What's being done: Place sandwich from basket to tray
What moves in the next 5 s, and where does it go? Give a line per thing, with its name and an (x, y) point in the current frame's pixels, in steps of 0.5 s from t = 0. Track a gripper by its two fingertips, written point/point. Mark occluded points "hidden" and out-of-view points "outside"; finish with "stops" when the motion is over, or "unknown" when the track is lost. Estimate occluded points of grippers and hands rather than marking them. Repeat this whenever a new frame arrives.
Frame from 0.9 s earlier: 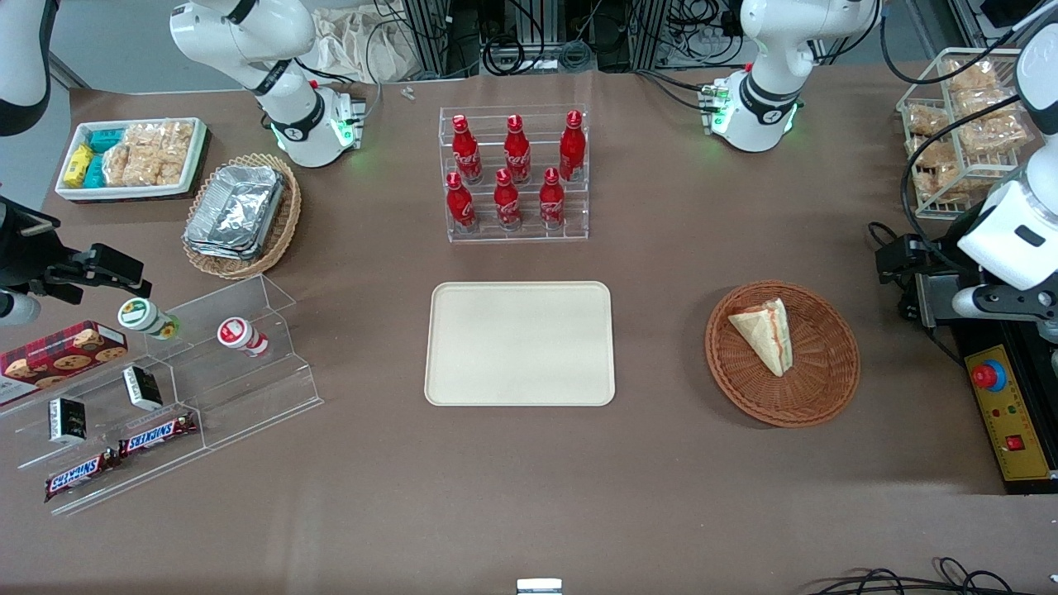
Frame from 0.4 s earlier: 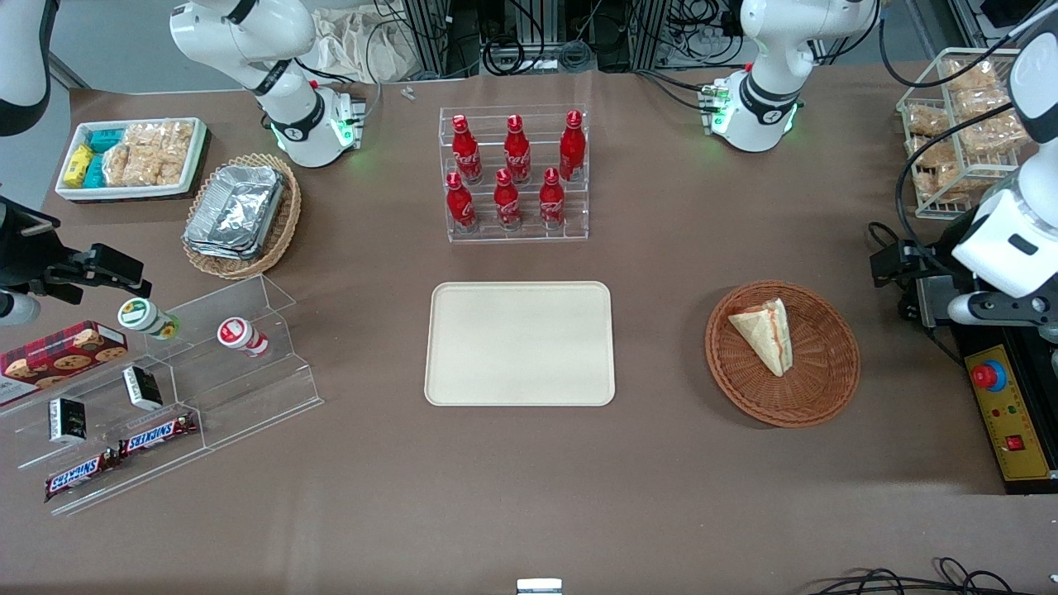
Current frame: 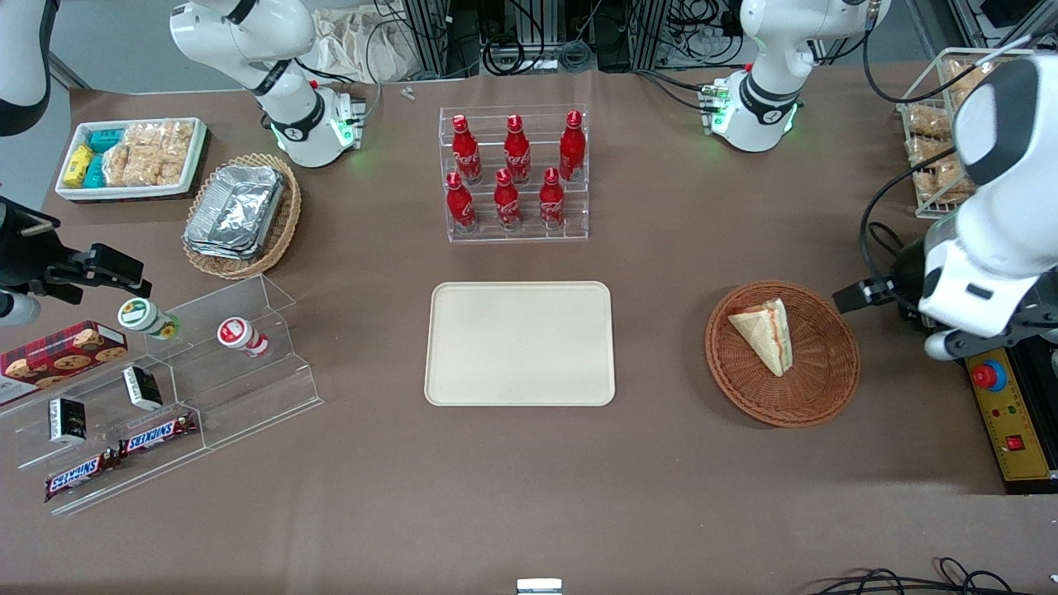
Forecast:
triangular wrapped sandwich: (765, 334) (765, 334) (765, 334) (766, 335) (768, 338) (769, 340) (787, 339) (798, 322) (722, 314) hidden hidden
gripper: (843, 318)/(901, 298) (801, 360)/(837, 327) (776, 352)/(807, 319) (767, 348)/(796, 316) (758, 348)/(785, 318) (765, 351)/(776, 338) (789, 343)/(795, 336) (823, 325)/(831, 318) (687, 319)/(698, 316) (591, 348)/(601, 347) (577, 348)/(585, 347)

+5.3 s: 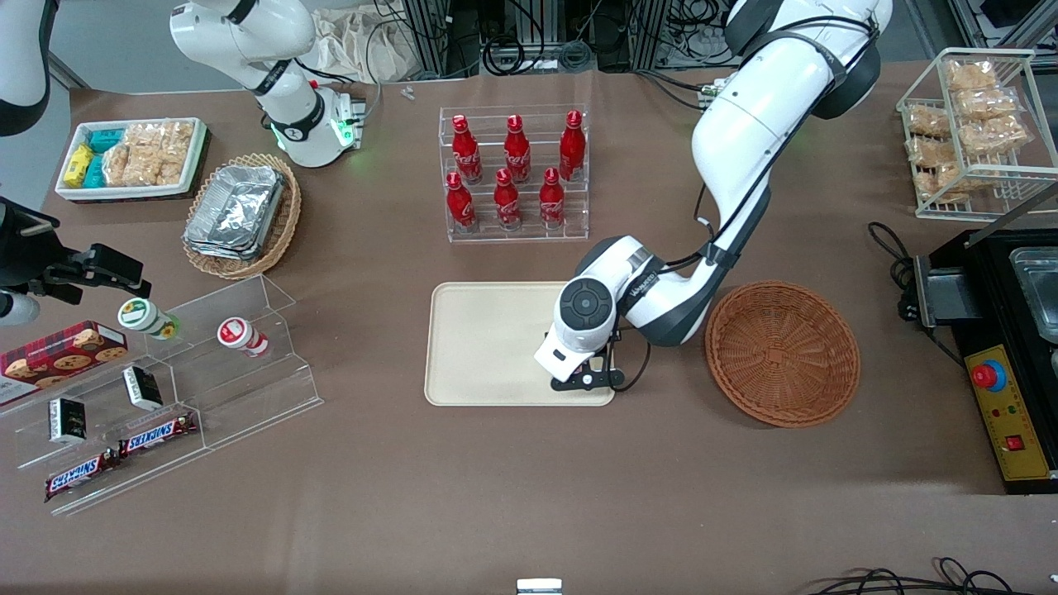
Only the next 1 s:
gripper: (572, 350)/(591, 348) (585, 376)/(636, 366) (725, 356)/(783, 343)

